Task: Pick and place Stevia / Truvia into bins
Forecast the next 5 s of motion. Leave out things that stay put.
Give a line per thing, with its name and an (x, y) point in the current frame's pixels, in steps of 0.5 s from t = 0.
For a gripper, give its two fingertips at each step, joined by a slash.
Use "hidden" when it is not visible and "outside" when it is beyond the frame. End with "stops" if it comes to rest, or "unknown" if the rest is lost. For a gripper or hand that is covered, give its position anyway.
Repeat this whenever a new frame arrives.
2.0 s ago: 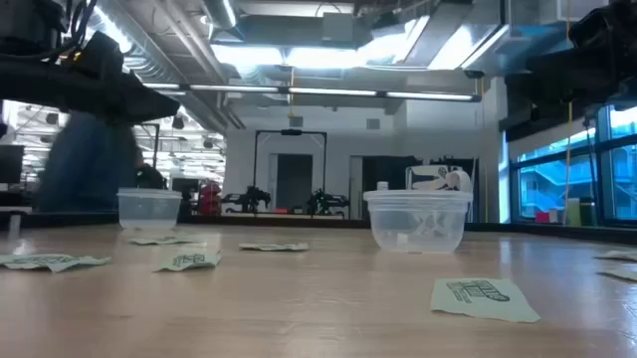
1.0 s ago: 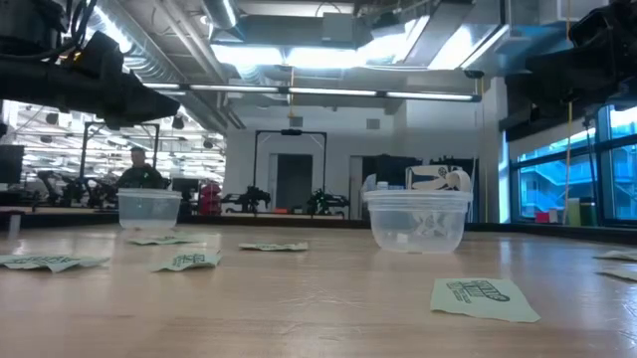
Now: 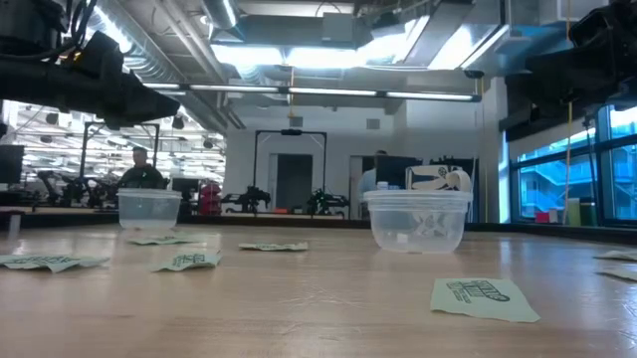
robot's right gripper: (532, 64)/(512, 79) (536, 59)/(515, 82) (537, 70)/(515, 88) (538, 72)/(516, 88) (523, 50)/(505, 61) (519, 91)/(496, 100) (615, 184)/(607, 183) outside/(630, 227) outside/(608, 232) outside/(619, 258) outside/(621, 273)

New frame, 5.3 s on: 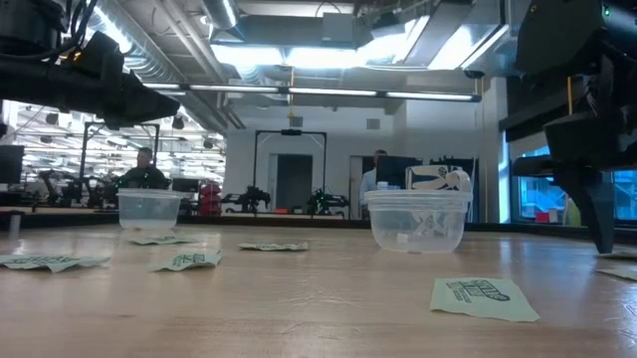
green stevia packet: (625, 256) (614, 249) (593, 235) (510, 170) (446, 132) (436, 166) (425, 201) (417, 233) stops
robot's right gripper: outside/(618, 272) outside/(629, 275) (613, 256)/(597, 253) (544, 193)/(537, 191) (403, 112)/(400, 111) (412, 174)/(409, 173) (415, 217)/(408, 214) (427, 185)/(410, 180) (546, 116)/(519, 132) outside outside

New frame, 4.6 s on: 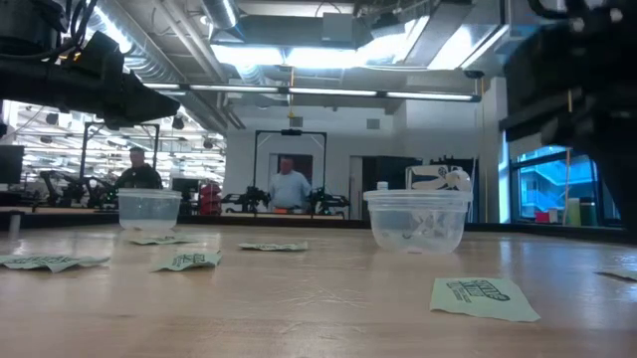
green stevia packet: (630, 275) (630, 273) (631, 270) (608, 245) (502, 163) (438, 166) (412, 178) (412, 196) (414, 212) (415, 227) (416, 234)
robot's right gripper: outside outside outside outside (476, 140)/(473, 140) (413, 164)/(412, 163) (408, 175)/(408, 174) (413, 201)/(413, 199) (418, 213)/(417, 209) (450, 158)/(423, 157) (400, 105)/(379, 118)

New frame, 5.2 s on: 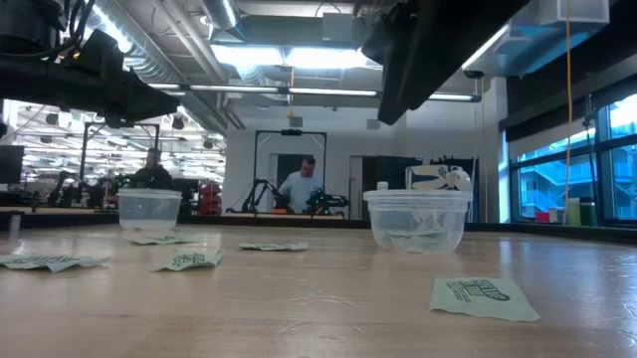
green stevia packet: (482, 299) (482, 299) (482, 299) (482, 299) (481, 298) (480, 296) (468, 293) (457, 289) (466, 274) (472, 250) (442, 216)
robot's right gripper: (406, 102)/(385, 118) (361, 62)/(346, 87) (410, 45)/(360, 80) (494, 161)/(406, 163) (500, 236)/(416, 222) (512, 305)/(421, 276) (513, 336)/(427, 302) (492, 327)/(436, 304) (489, 278)/(436, 265) (491, 240)/(444, 234) (409, 124)/(402, 128)

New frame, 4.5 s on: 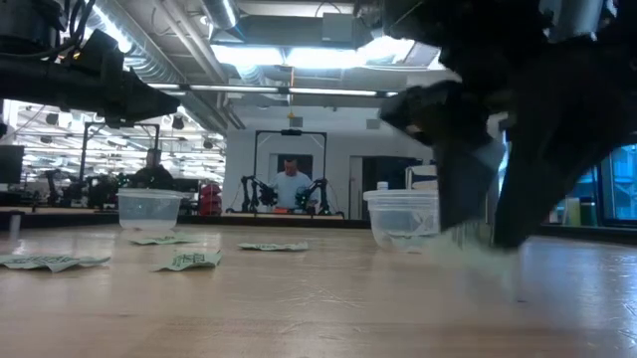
green stevia packet: (472, 250) (442, 216) (413, 183) (409, 188) (413, 200) (416, 217) (418, 231) stops
robot's left gripper: (178, 110)/(180, 106) (178, 111)/(180, 106) (178, 112)/(180, 107) (177, 113)/(180, 108) (177, 113)/(180, 108) (177, 113)/(180, 108) (177, 113)/(180, 108) (178, 111)/(180, 106) (178, 109)/(181, 104) (187, 83)/(178, 71) (244, 92)/(229, 89)
robot's right gripper: (491, 240)/(444, 234) (409, 124)/(402, 128) (411, 177)/(408, 175) (412, 198)/(411, 196) (413, 206)/(412, 203) (415, 207)/(414, 203) (430, 189)/(428, 185) (451, 108)/(450, 113) (462, 80)/(459, 92) (477, 59)/(472, 75) (472, 63)/(469, 77)

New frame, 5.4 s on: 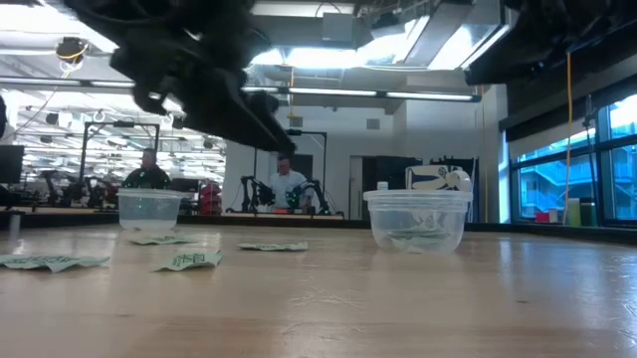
green stevia packet: (274, 247) (274, 246) (274, 246) (275, 246) (273, 245) (321, 206) (370, 168) (419, 129) (423, 180) (424, 207) (423, 217)
robot's left gripper: (295, 154)/(277, 151) (291, 233)/(274, 235) (279, 251)/(262, 255) (274, 253)/(261, 256) (272, 254)/(263, 257) (285, 213)/(276, 214) (364, 118)/(361, 117) (422, 132)/(421, 132) (428, 179)/(428, 182) (417, 192)/(418, 195) (415, 193)/(416, 198)
robot's right gripper: (474, 68)/(470, 81) (476, 72)/(472, 84) (476, 72)/(472, 83) (476, 72)/(472, 83) (478, 76)/(473, 87) (478, 77)/(474, 88) (478, 77)/(473, 87) (479, 78)/(474, 88) stops

